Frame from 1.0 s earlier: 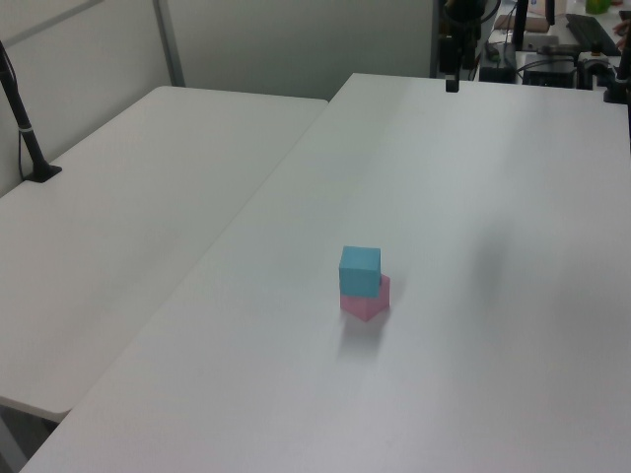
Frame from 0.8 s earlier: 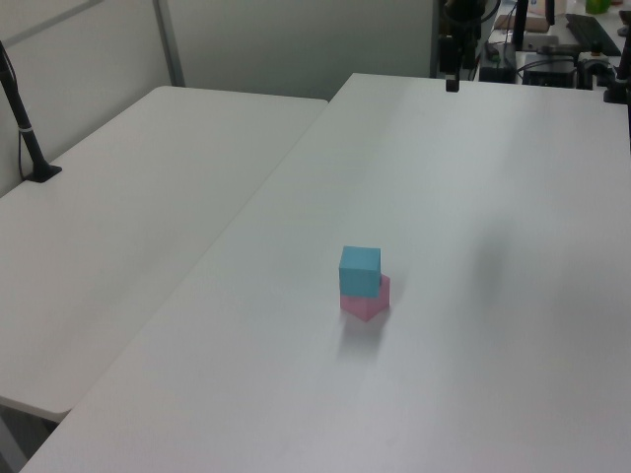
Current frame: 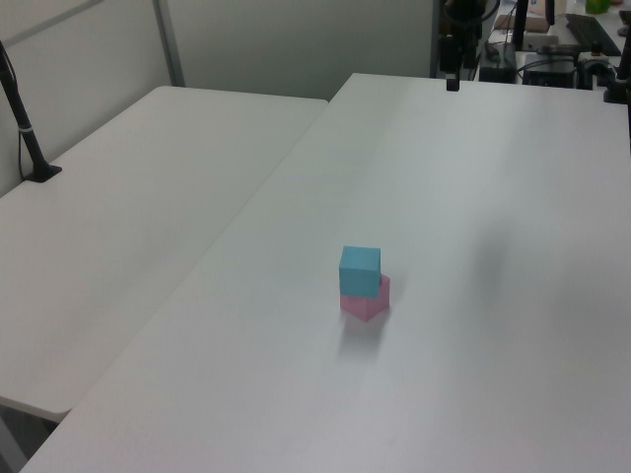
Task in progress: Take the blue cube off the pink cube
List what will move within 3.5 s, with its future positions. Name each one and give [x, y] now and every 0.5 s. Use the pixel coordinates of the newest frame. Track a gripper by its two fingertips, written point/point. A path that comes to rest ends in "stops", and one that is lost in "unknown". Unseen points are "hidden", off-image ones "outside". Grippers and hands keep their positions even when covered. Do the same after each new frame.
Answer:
blue cube: [360, 271] [360, 271] [360, 271] [360, 272] [359, 267] [370, 218] [383, 191] [390, 194]
gripper: [469, 72]/[454, 94] [453, 90]/[438, 108] [406, 183]/[391, 208] [373, 252]/[359, 282] [367, 260]/[357, 285] [369, 207]/[362, 224] [391, 179]/[383, 193] [394, 166]/[381, 189]

